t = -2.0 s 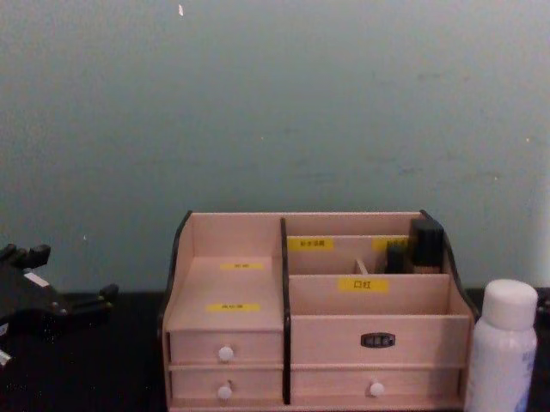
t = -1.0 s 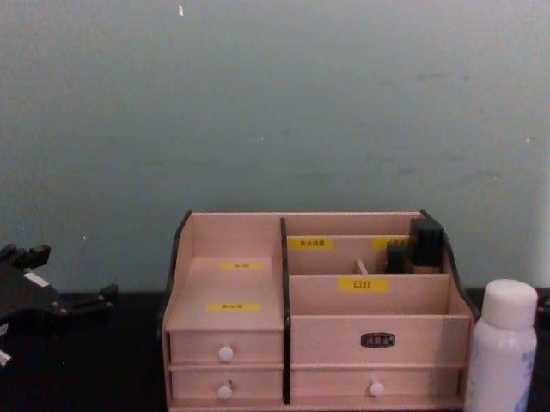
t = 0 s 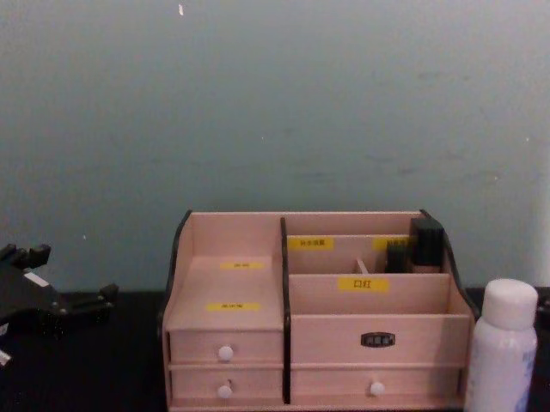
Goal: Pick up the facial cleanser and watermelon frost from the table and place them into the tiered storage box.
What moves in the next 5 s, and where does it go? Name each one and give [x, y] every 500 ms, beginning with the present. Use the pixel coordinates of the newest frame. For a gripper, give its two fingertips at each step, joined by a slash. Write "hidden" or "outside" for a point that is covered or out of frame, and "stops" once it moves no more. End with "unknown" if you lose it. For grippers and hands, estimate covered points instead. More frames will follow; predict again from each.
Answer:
white spray bottle: [502, 362] [502, 362] [502, 362] [502, 362] [502, 362] [502, 362] [502, 362] [502, 362] [502, 362] [503, 361] [506, 346]
robot's right gripper: [535, 296]/outside [542, 308]/outside outside outside [531, 382]/outside [494, 377]/[548, 339] [474, 362]/[529, 330] [472, 362]/[528, 331] [479, 356]/[518, 334] [483, 354]/[515, 336] [484, 352]/[517, 334]

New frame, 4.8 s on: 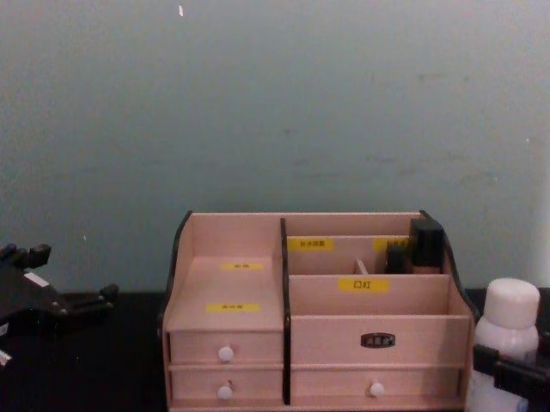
white spray bottle: [504, 360] [510, 323] [517, 286] [469, 228] [411, 199] [366, 185] [345, 189] [340, 195] [339, 204] [338, 226] [338, 241]
robot's right gripper: [483, 354]/[515, 336] [495, 330]/[528, 313] [502, 262]/[534, 246] [449, 204]/[481, 190] [389, 179]/[422, 167] [343, 164]/[376, 153] [326, 175]/[358, 165] [323, 179]/[355, 170] [323, 186]/[355, 177] [320, 212]/[351, 202] [320, 230]/[351, 219]

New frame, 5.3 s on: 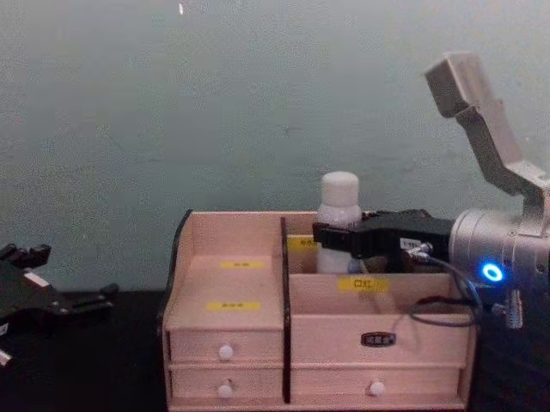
robot's right gripper: [321, 231]/[352, 220] [314, 235]/[360, 218] [311, 235]/[363, 217] [332, 207]/[386, 189] [380, 226]/[432, 200] [415, 334]/[457, 288] [422, 405]/[458, 347] outside/[446, 372] outside/[432, 373] outside/[435, 395] outside/[437, 410]

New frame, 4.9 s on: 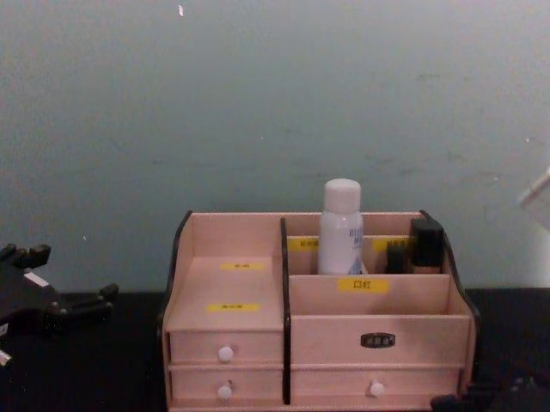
frosted jar with blue lid: hidden hidden hidden hidden [421, 410] [419, 403] [410, 382] [394, 350] [354, 301] [306, 264] [262, 245]
robot's right gripper: outside/[436, 408] outside outside outside outside outside/[431, 392] [400, 387]/[424, 346] [388, 339]/[414, 302] [343, 283]/[371, 252] [290, 249]/[322, 223] [234, 218]/[267, 195]

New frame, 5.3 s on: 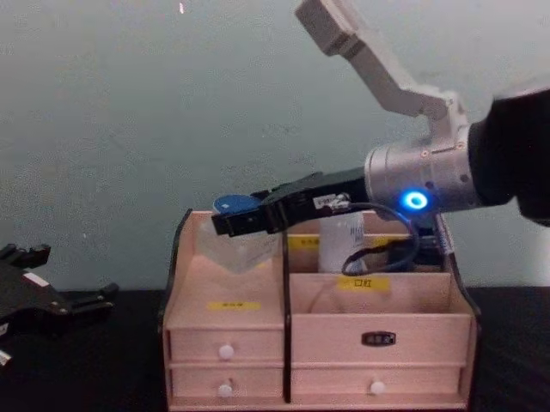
frosted jar with blue lid: [236, 234] [235, 247] [234, 259] [234, 266] stops
robot's right gripper: [219, 224]/[254, 203] [217, 243]/[251, 222] [217, 255]/[250, 233] [215, 259]/[252, 234] [211, 262]/[257, 232] [213, 228]/[260, 201] [294, 174]/[347, 154] [408, 155]/[466, 142] [469, 187]/[537, 177] [491, 240]/outside [481, 283]/[548, 273]

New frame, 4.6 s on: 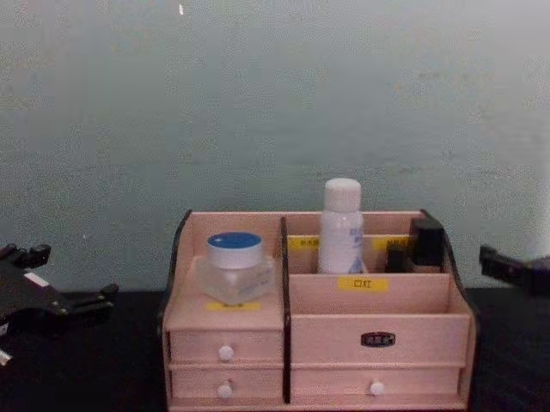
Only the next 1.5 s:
robot's right gripper: [489, 253]/outside [481, 283]/[548, 272] stops

